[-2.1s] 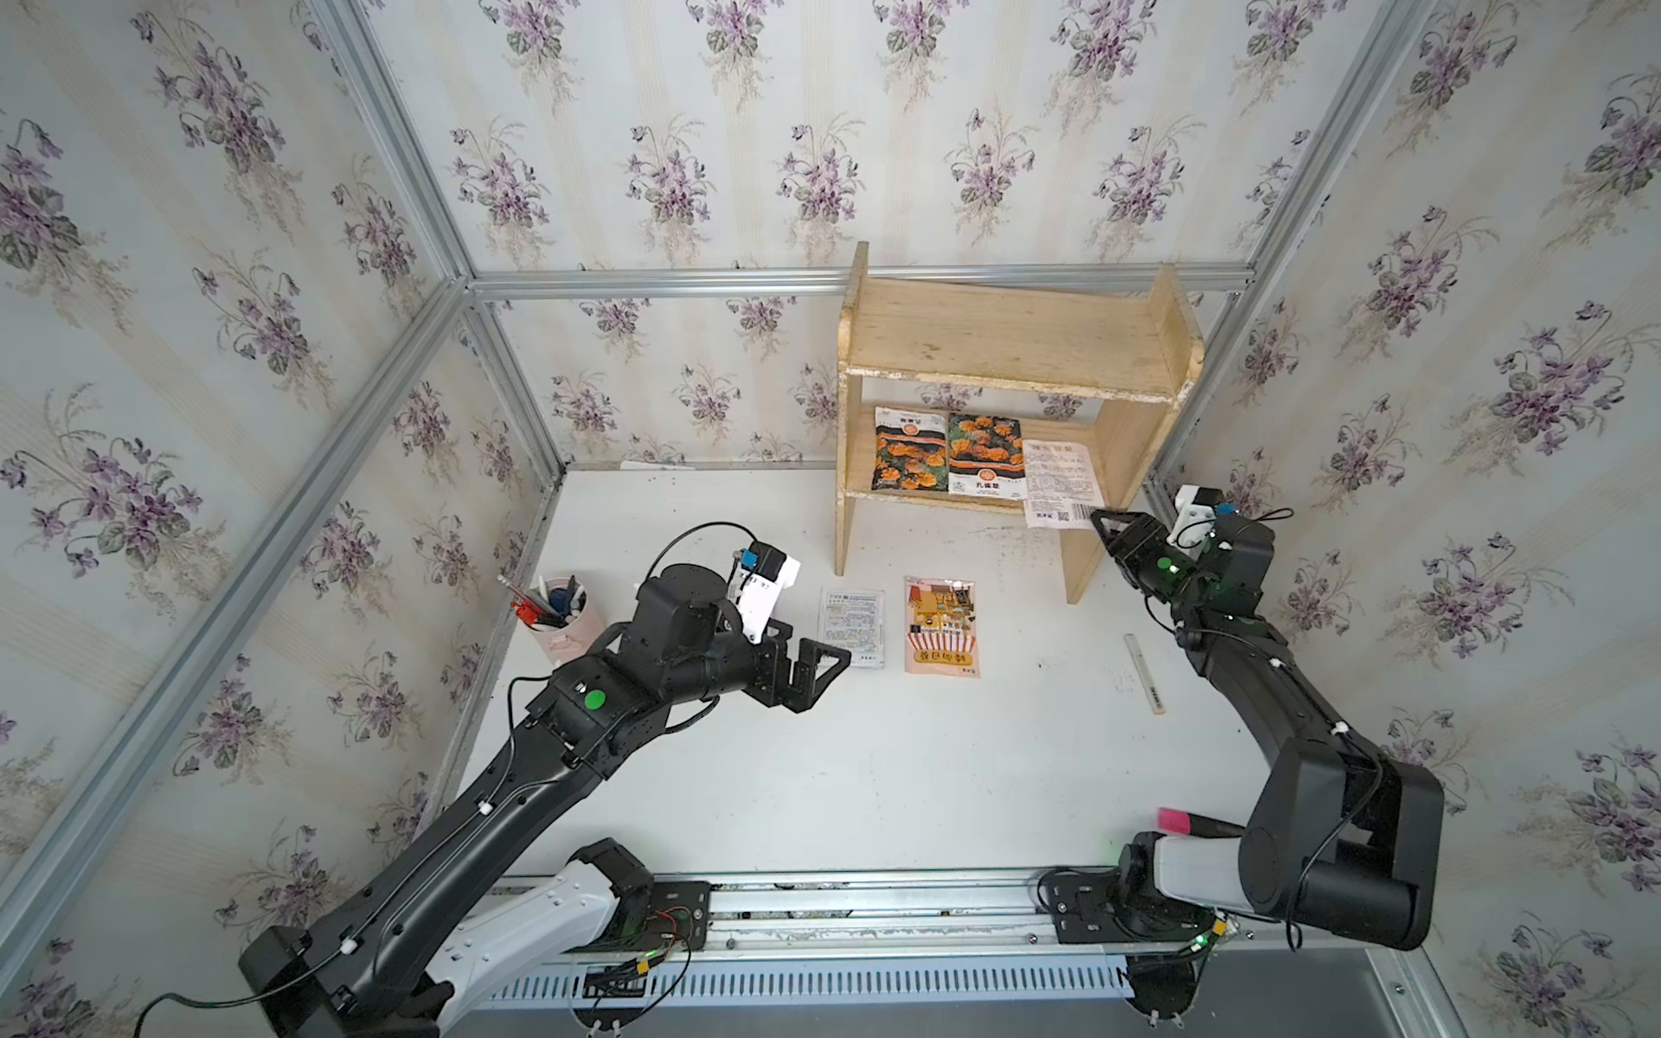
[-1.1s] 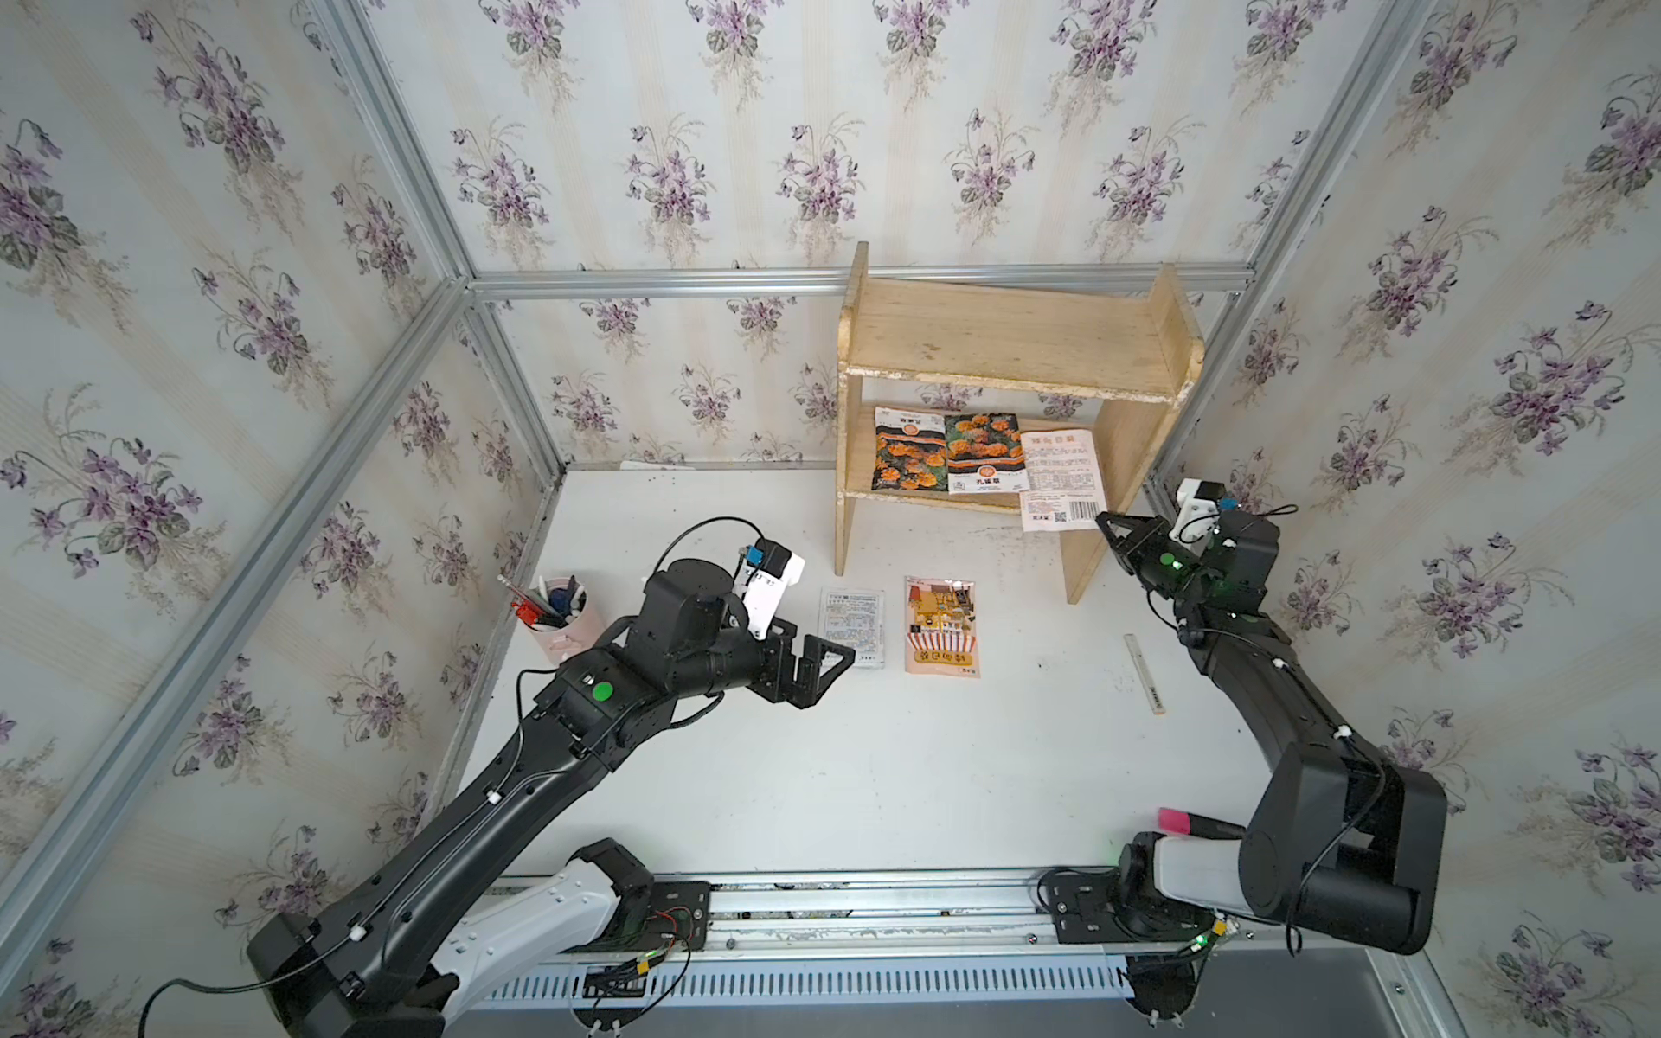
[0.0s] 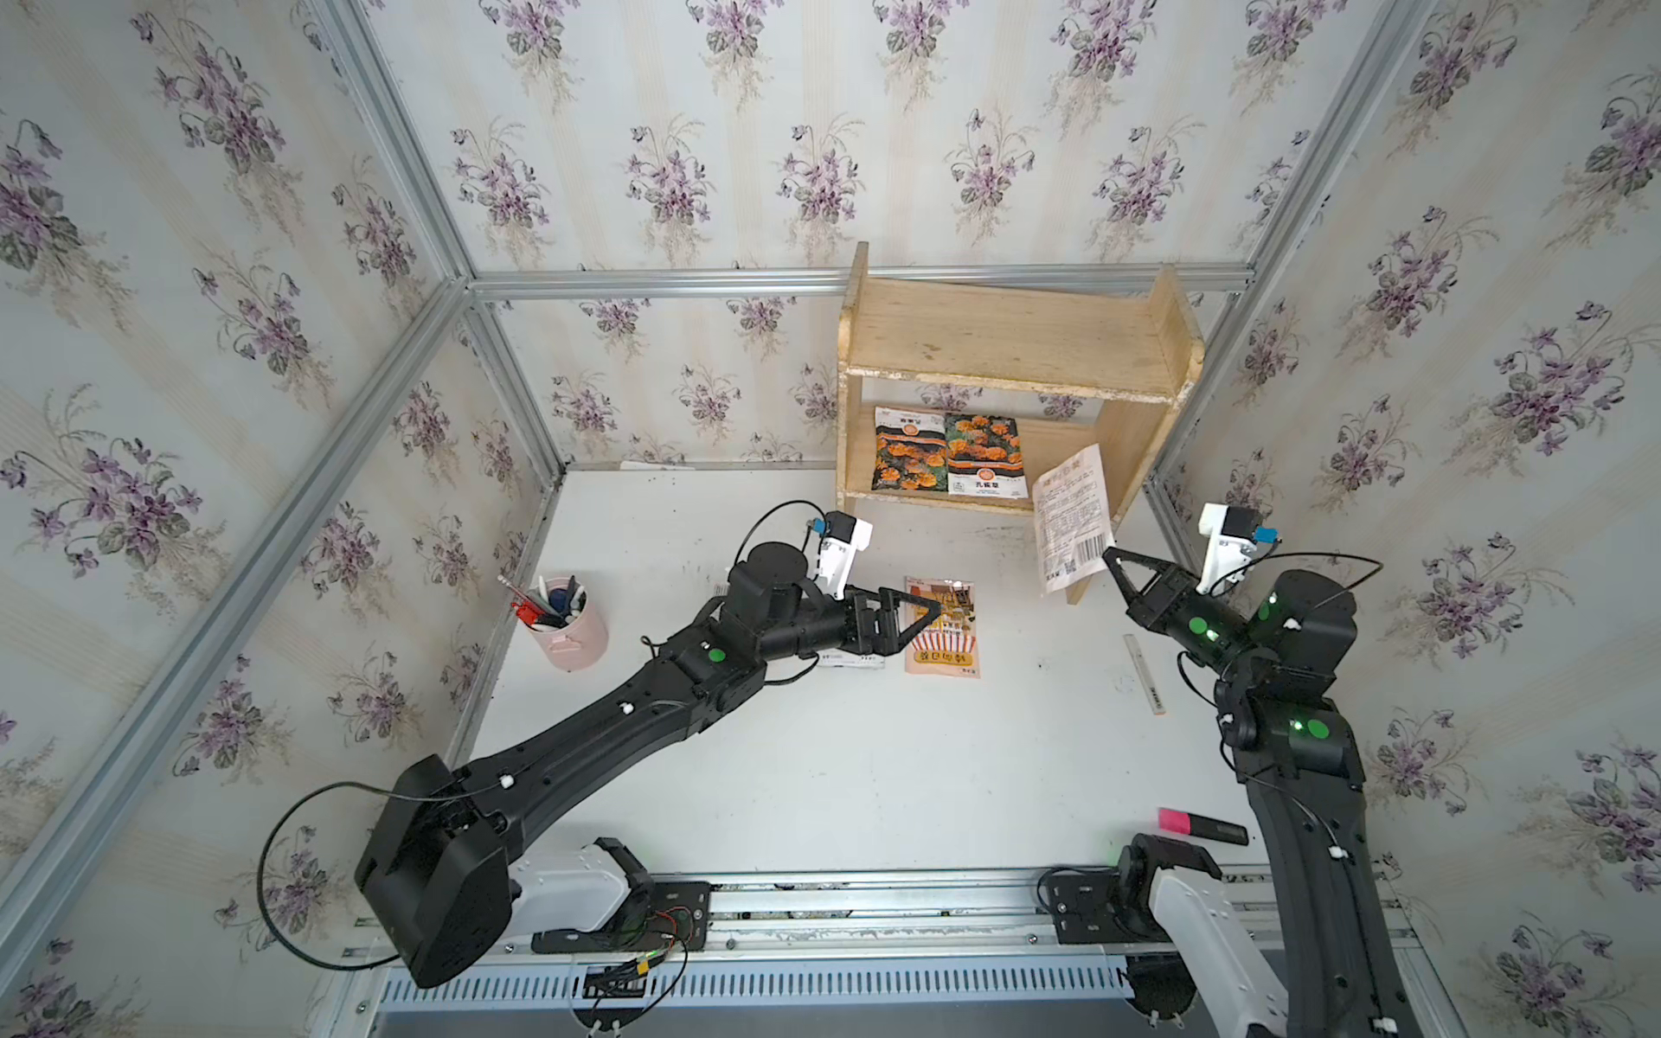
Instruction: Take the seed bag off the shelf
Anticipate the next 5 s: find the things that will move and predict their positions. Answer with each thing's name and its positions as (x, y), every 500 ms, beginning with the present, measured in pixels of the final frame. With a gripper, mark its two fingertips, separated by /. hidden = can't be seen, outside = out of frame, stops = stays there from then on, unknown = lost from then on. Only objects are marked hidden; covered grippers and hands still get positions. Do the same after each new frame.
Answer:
white seed bag with printed text: (1072, 516) (1031, 550) (1023, 553) (1020, 567) (1028, 615) (1041, 638) stops
robot's left gripper: (893, 603)/(937, 609) (943, 581)/(973, 579) (988, 564)/(1000, 565) (999, 571)/(1000, 571) (1005, 622)/(1007, 622) (1034, 637)/(1035, 637) (1034, 636)/(1036, 636) (1026, 631)/(1029, 631) (999, 631)/(1041, 628) (980, 630)/(1039, 632) (915, 638)/(975, 658)
robot's right gripper: (1107, 552)/(1108, 552) (1085, 594)/(1086, 593) (1086, 598)/(1086, 597) (1091, 593)/(1106, 594) (1110, 605)/(1168, 624) (1117, 619)/(1181, 643) (1117, 619)/(1181, 643) (1114, 621)/(1177, 646) (1113, 625)/(1176, 649) (1094, 616)/(1147, 634) (1005, 591)/(1058, 594)

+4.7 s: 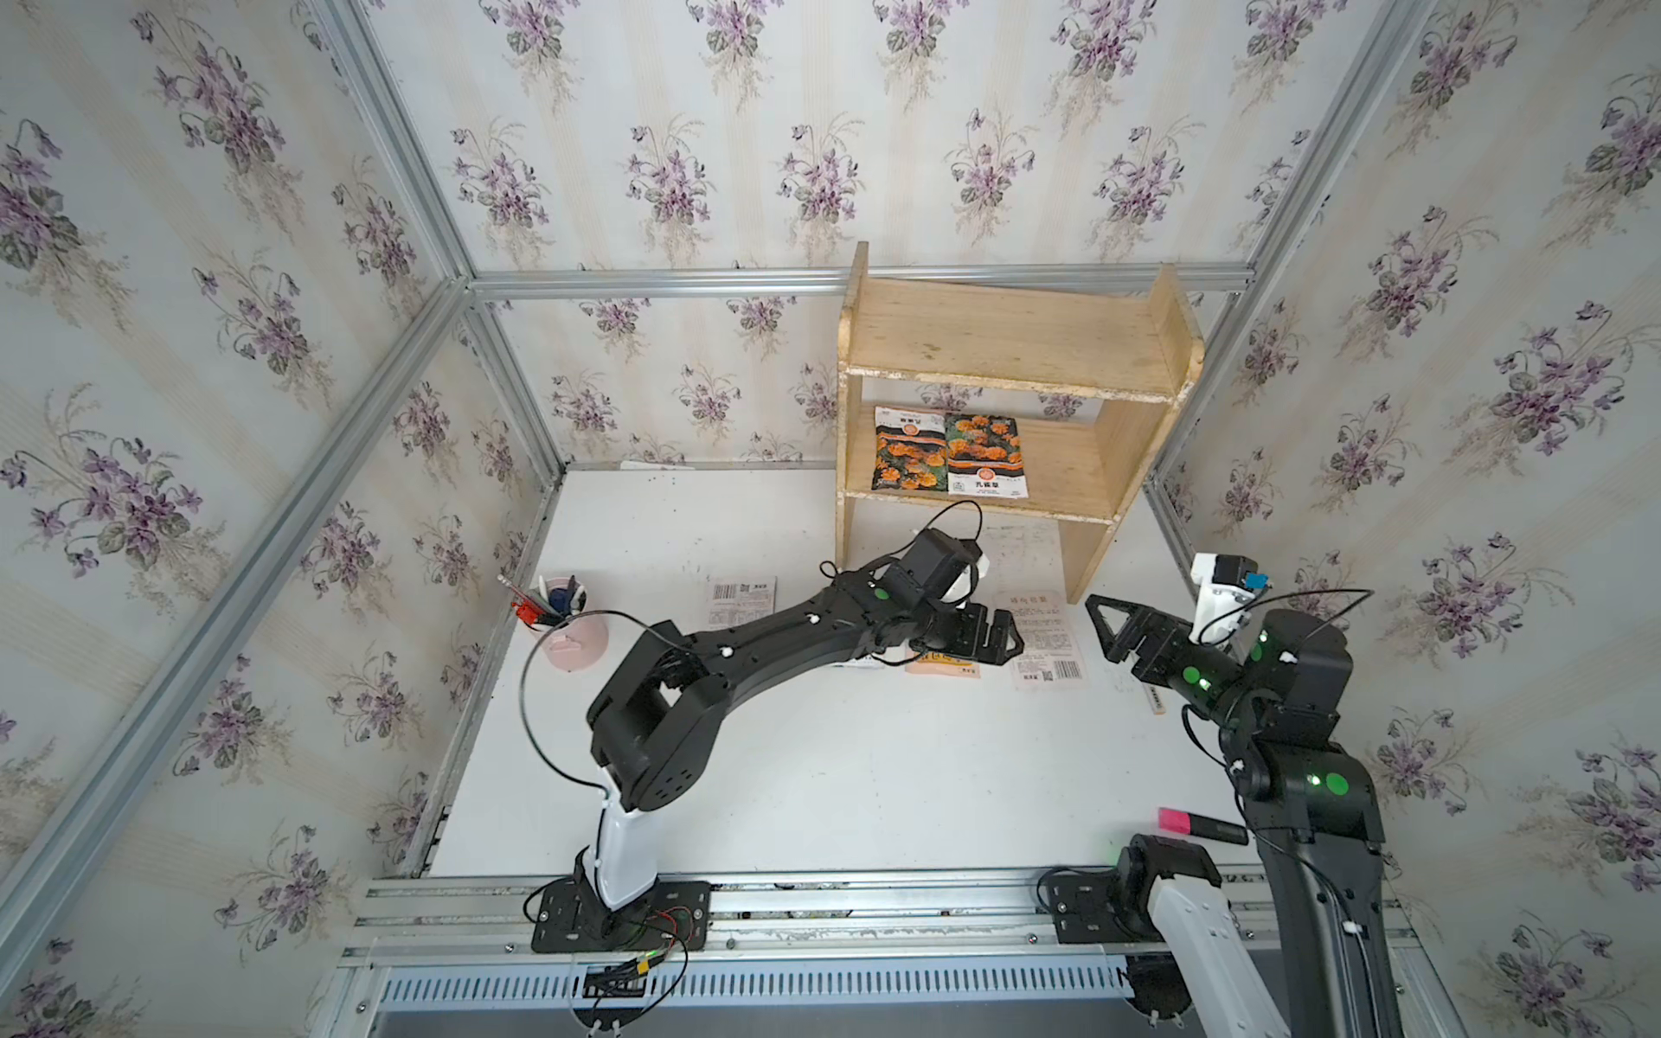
robot's left gripper: (962, 639)/(1021, 647) (866, 638)/(928, 666) (751, 653)/(820, 683) (725, 657)/(797, 684) (727, 659)/(799, 684) stops
robot's right gripper: (1089, 600)/(1137, 616) (996, 566)/(1055, 570) (975, 501)/(1041, 499) (966, 472)/(1031, 467) (956, 457)/(1017, 452) (968, 471)/(1031, 466) (975, 492)/(1038, 489) (967, 494)/(1028, 497) (999, 507)/(1049, 523) (1011, 517)/(1031, 540) (997, 517)/(1010, 538)

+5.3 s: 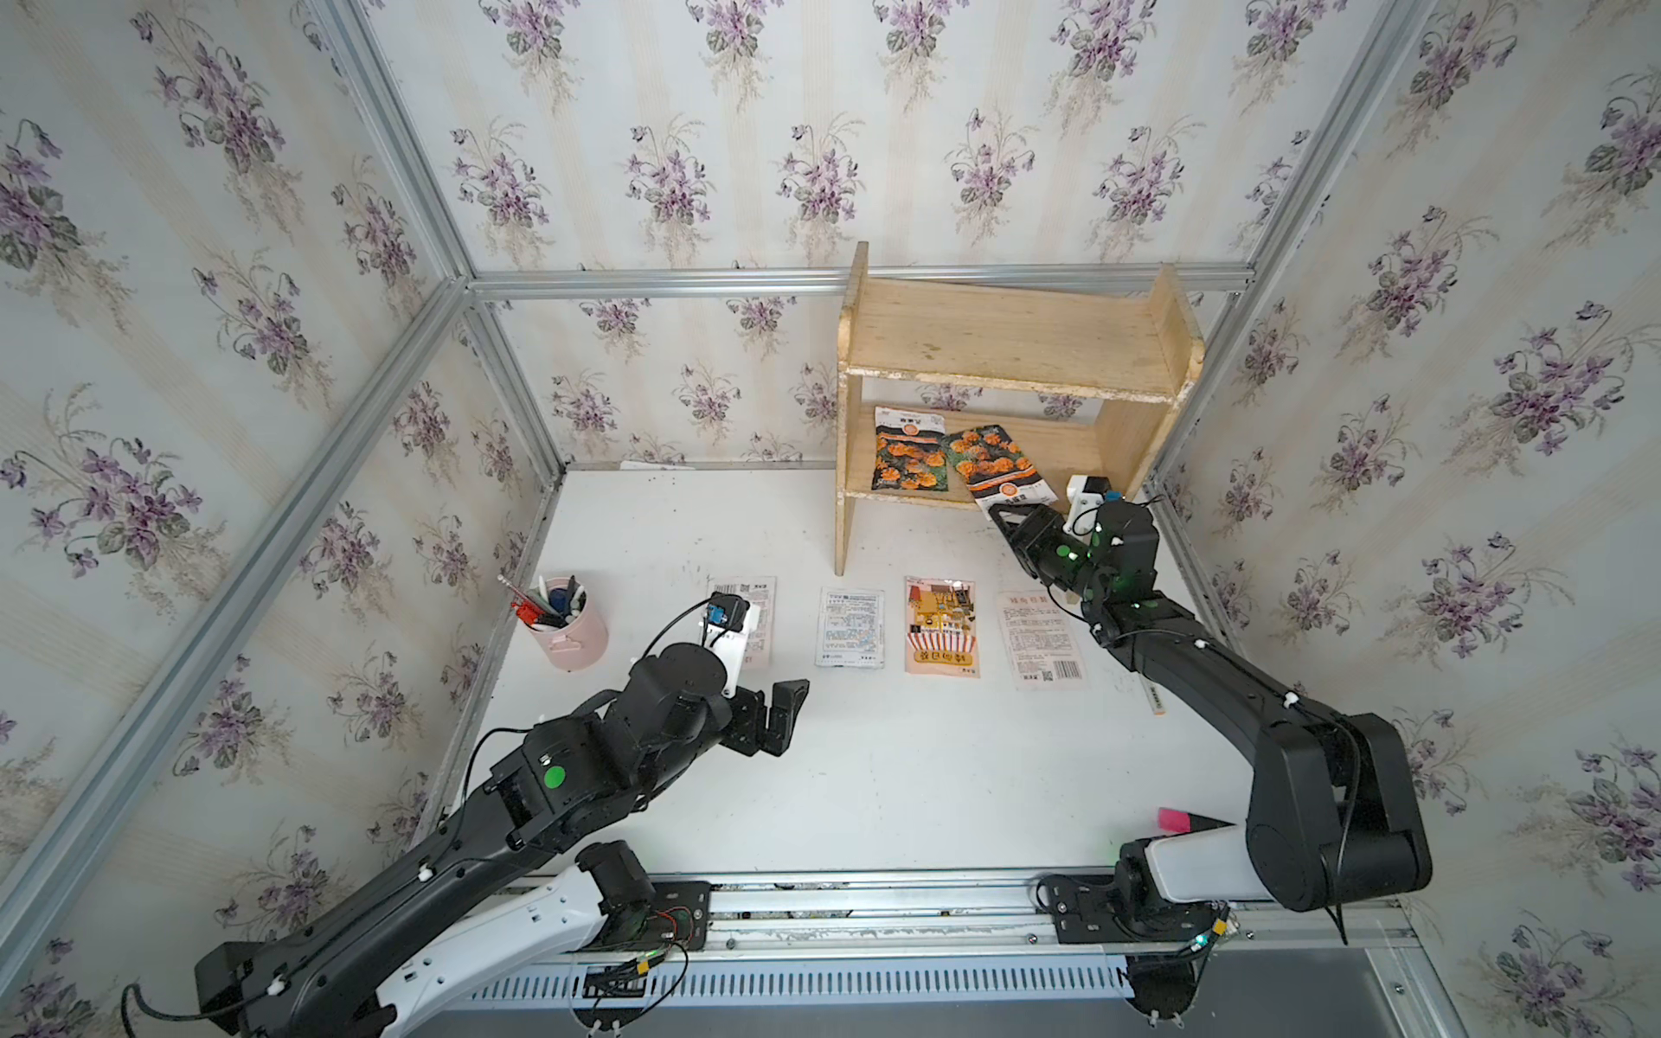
orange marigold seed bag: (999, 472) (999, 472) (1004, 464) (1024, 477) (993, 505) (927, 563) (899, 577) (889, 575) (885, 593) (887, 655) (886, 660)
robot's left gripper: (737, 661)/(806, 687) (737, 661)/(806, 687) (740, 660)/(809, 685) (782, 638)/(847, 652) (848, 619)/(898, 617) (860, 603)/(902, 592) (874, 587)/(890, 581) (874, 578)/(875, 578) (872, 592)/(873, 593) (871, 654)/(872, 655) (871, 657)/(872, 659)
robot's right gripper: (992, 508)/(1003, 526) (991, 507)/(996, 515) (998, 508)/(999, 509) (1020, 520)/(1020, 521) (996, 557)/(996, 557) (938, 620)/(939, 619) (920, 642)/(921, 642) (916, 645)/(918, 644) (932, 649)/(952, 631) (917, 658)/(931, 639) (919, 660)/(920, 658)

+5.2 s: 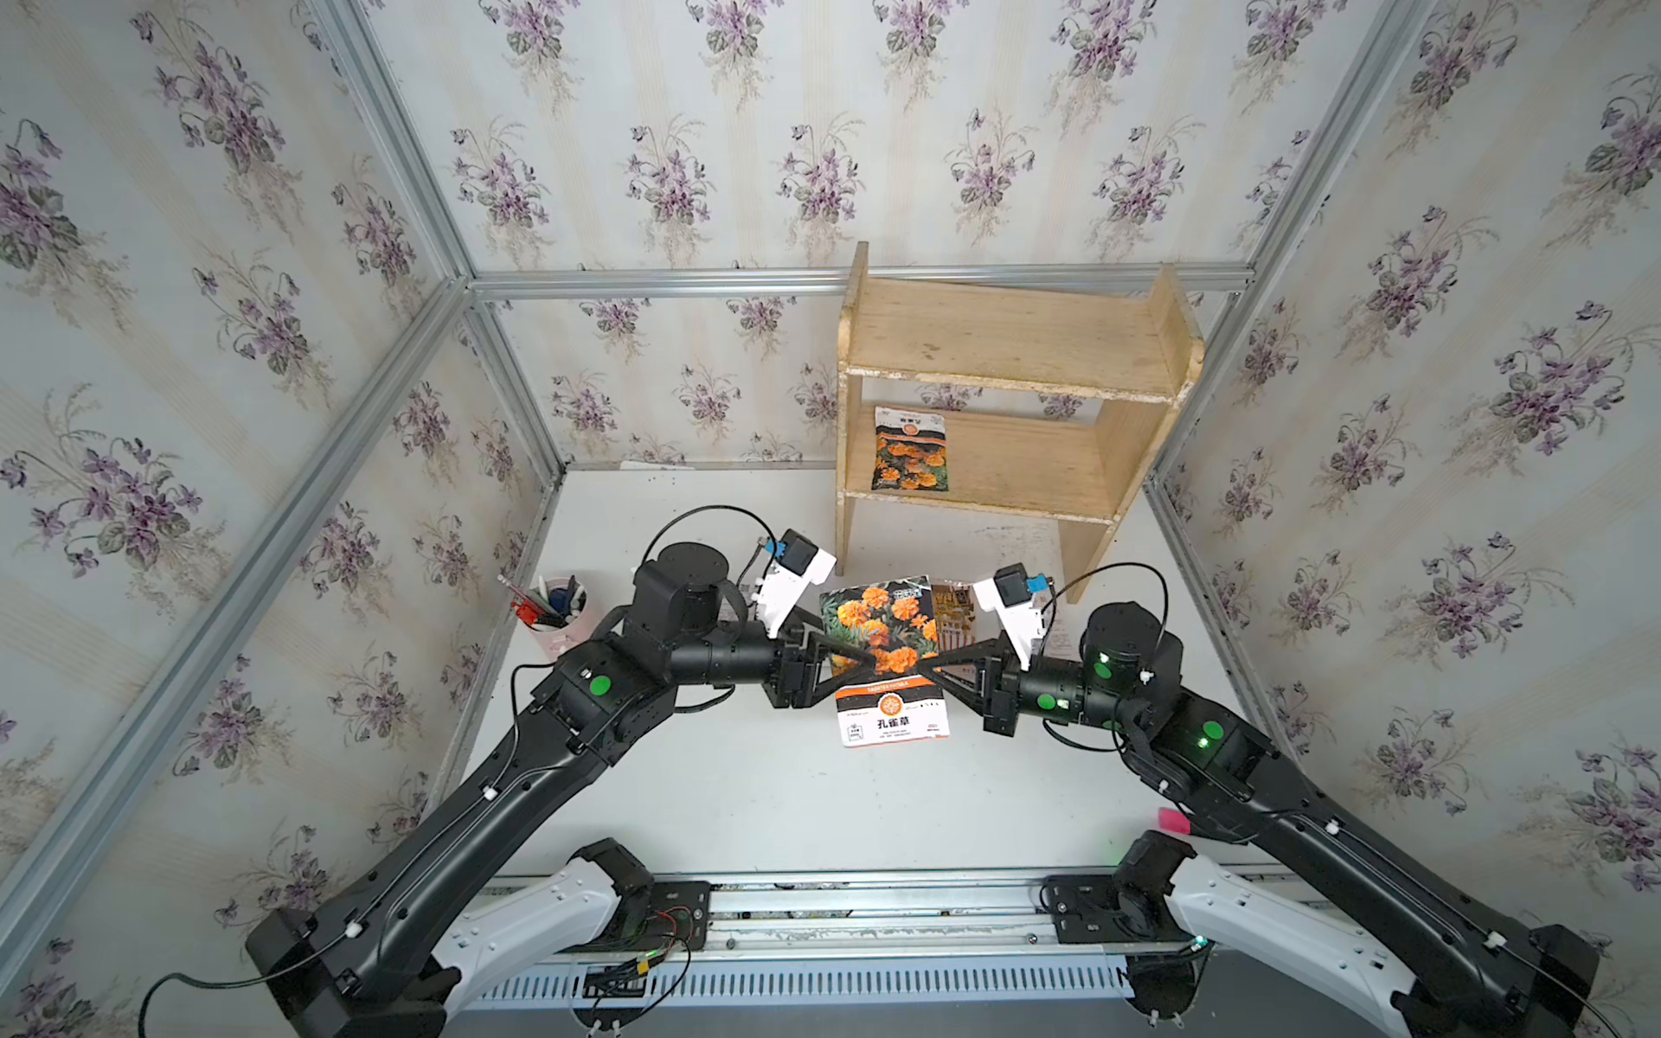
orange marigold seed bag: (885, 662) (898, 701) (846, 731) (790, 749) (766, 760) stops
robot's left gripper: (852, 640)/(873, 663) (758, 661)/(817, 687) (721, 679)/(784, 698) (717, 691)/(780, 713) (722, 693)/(784, 714) (725, 694)/(786, 715) (725, 694)/(787, 714) (730, 694)/(791, 713) (773, 630)/(835, 650) (859, 545)/(925, 567) (895, 501)/(960, 523)
robot's right gripper: (920, 665)/(922, 664) (925, 707)/(926, 707) (873, 742)/(875, 742) (804, 750)/(805, 750) (794, 765)/(796, 765) (793, 764)/(797, 764) (799, 752)/(820, 750) (858, 679)/(897, 667) (904, 643)/(962, 624) (964, 655)/(1025, 637) (983, 657)/(1046, 641)

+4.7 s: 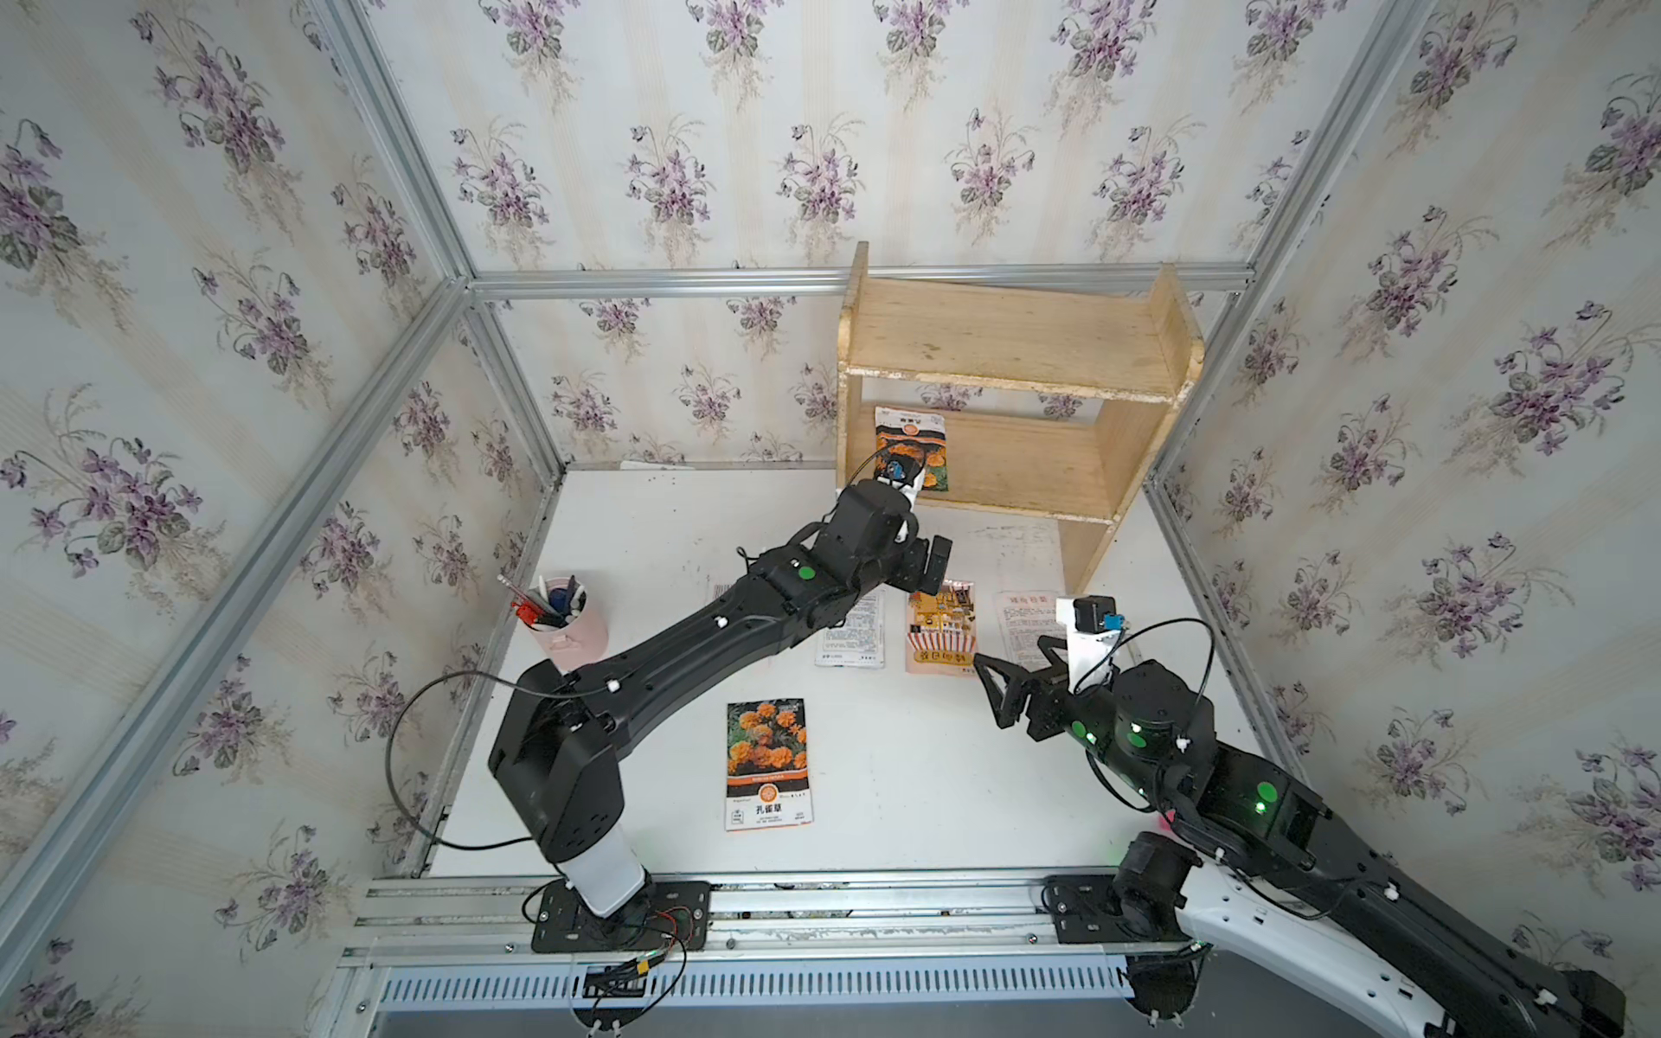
robot's left gripper: (880, 522)/(946, 545) (903, 486)/(968, 508) (907, 448)/(971, 467) (891, 436)/(954, 450) (893, 445)/(953, 459) (902, 460)/(961, 477) (906, 470)/(967, 485) (903, 456)/(967, 470) (887, 495)/(953, 517) (840, 555)/(907, 589) (764, 631)/(830, 668)
robot's right gripper: (977, 657)/(1038, 641) (987, 658)/(1050, 643) (987, 659)/(1050, 644) (986, 659)/(1049, 644) (985, 661)/(1048, 646) (985, 662)/(1049, 647) (989, 661)/(1052, 646) (990, 661)/(1052, 646) (997, 617)/(1057, 618) (990, 559)/(1037, 574) (972, 520)/(996, 542)

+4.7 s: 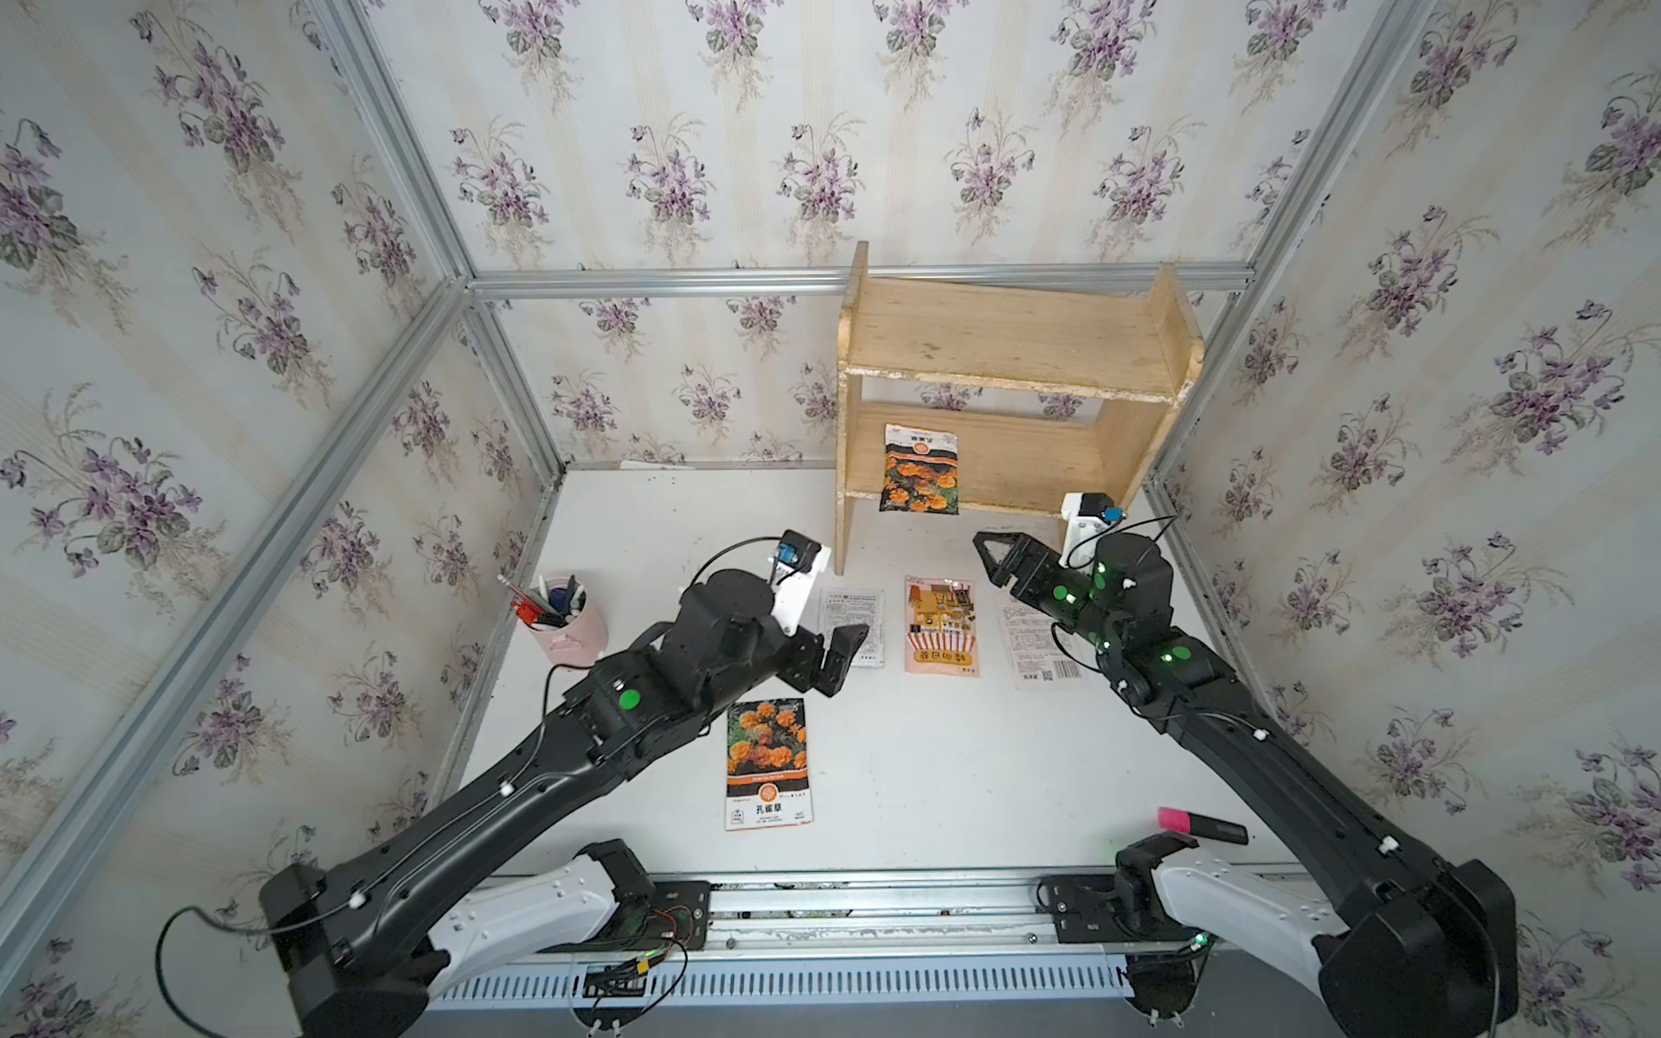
orange marigold seed bag: (921, 470) (921, 470) (921, 470) (924, 472) (930, 475) (935, 479) (941, 527) (935, 620) (916, 712) (917, 737) (919, 740)
robot's left gripper: (798, 592)/(864, 630) (752, 644)/(817, 680) (747, 653)/(813, 686) (748, 653)/(814, 685) (750, 656)/(816, 687) (752, 656)/(818, 683) (755, 655)/(821, 676) (750, 648)/(816, 671) (735, 656)/(803, 684) stops
robot's right gripper: (978, 537)/(1013, 558) (967, 511)/(985, 533) (952, 503)/(966, 522) (946, 499)/(955, 513) (942, 504)/(948, 513) (950, 509)/(951, 510) (975, 562)/(976, 563) (977, 666)/(977, 666) (951, 756)/(952, 756) (951, 781)/(952, 782) (952, 778)/(961, 783)

